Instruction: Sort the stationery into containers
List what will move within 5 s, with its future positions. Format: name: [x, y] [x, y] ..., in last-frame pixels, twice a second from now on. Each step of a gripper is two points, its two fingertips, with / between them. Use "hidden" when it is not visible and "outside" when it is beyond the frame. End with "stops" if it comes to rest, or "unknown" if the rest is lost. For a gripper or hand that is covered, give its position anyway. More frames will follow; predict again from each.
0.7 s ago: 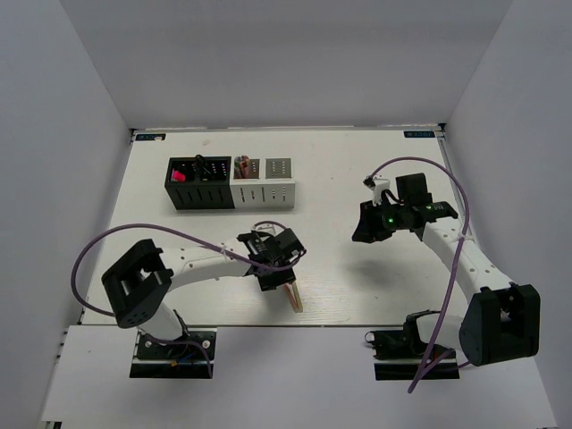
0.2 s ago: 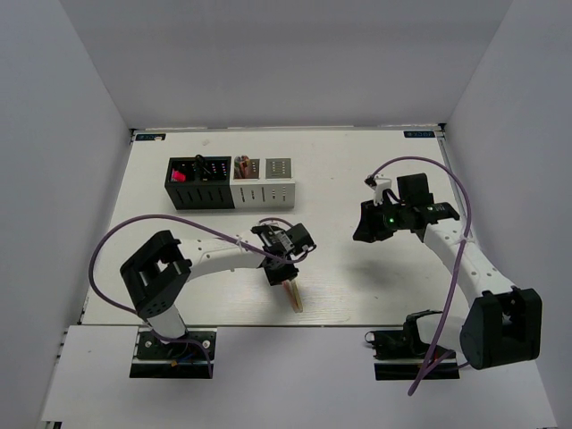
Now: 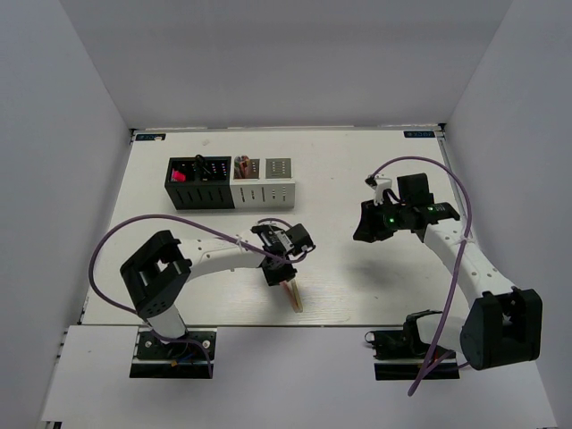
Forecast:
orange pen: [289, 293] [287, 294] [283, 295] [282, 222] hidden hidden hidden [283, 174] stops
robot's left gripper: [279, 282]/[286, 280] [280, 281]/[286, 279] [281, 281]/[284, 280] [279, 211]/[282, 211] [274, 132]/[277, 131] [276, 139]/[278, 139] [275, 150]/[275, 150] [259, 247]/[282, 243] [281, 273]/[300, 268] [287, 280]/[298, 278] [292, 284]/[295, 284]

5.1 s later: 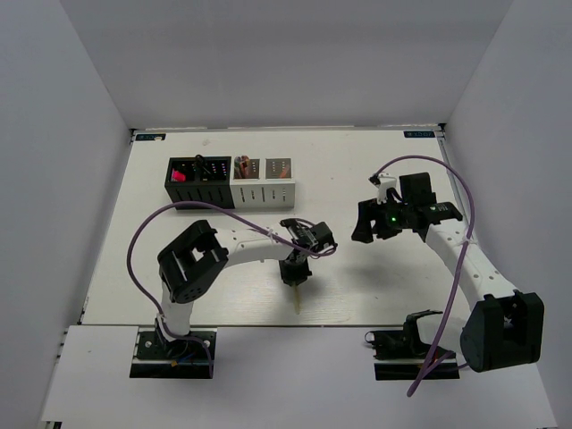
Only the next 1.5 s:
pale yellow pen: [296, 293] [291, 197] hidden hidden
robot's left gripper: [292, 284]/[295, 283] [288, 188]/[291, 188] [279, 144]/[282, 144] [264, 146]/[292, 147]

